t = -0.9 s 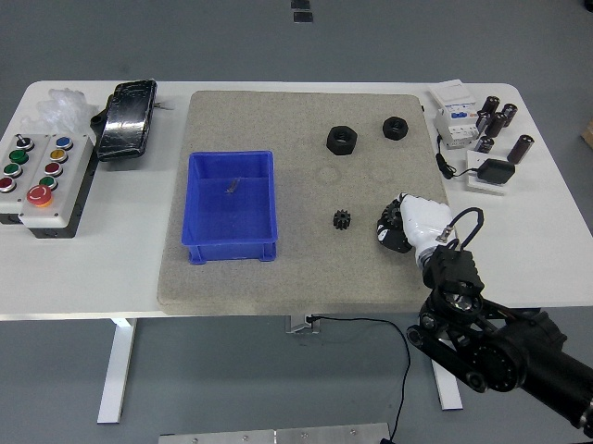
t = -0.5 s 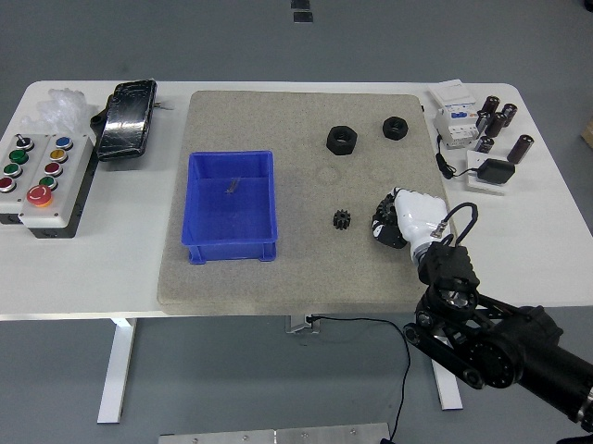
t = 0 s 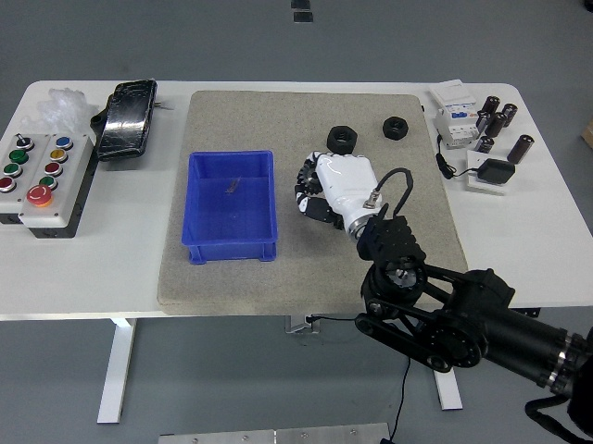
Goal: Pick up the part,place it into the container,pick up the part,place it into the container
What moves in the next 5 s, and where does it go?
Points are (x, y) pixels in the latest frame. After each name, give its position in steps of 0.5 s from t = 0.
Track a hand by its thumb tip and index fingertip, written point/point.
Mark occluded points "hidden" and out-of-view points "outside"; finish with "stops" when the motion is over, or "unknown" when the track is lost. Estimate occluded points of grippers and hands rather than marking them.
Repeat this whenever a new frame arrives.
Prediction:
large black gear: (311, 179) (248, 193) (215, 207) (208, 211) stops
white five-fingered robot hand: (298, 189)/(305, 168) (240, 208)/(241, 181) (232, 223)/(229, 170) (267, 214)/(280, 157) (303, 229)/(317, 185) (325, 230)/(330, 208) (332, 225)/(331, 210) (337, 205)/(335, 190) (333, 211)/(346, 173) (325, 230)/(351, 179) (331, 230)/(348, 200)

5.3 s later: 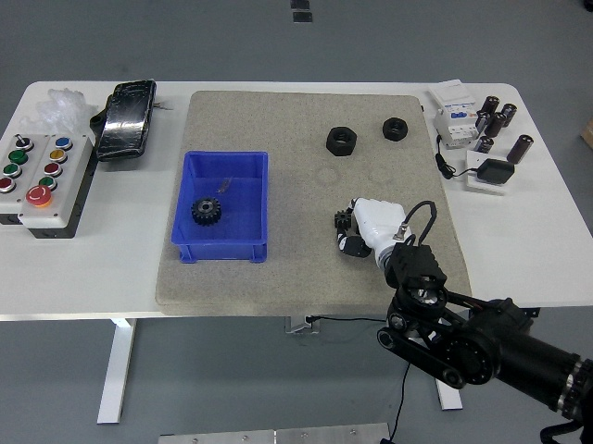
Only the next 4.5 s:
small black gear: (343, 220) (339, 214) (270, 199) (243, 222) (254, 237) stops
white five-fingered robot hand: (340, 231)/(348, 212) (336, 225)/(344, 204) (270, 206)/(270, 172) (246, 197)/(258, 139) (322, 155)/(361, 110) (438, 138)/(464, 121) (478, 146)/(486, 122) (487, 154)/(489, 120) (486, 151)/(486, 119) (481, 121)/(494, 113)

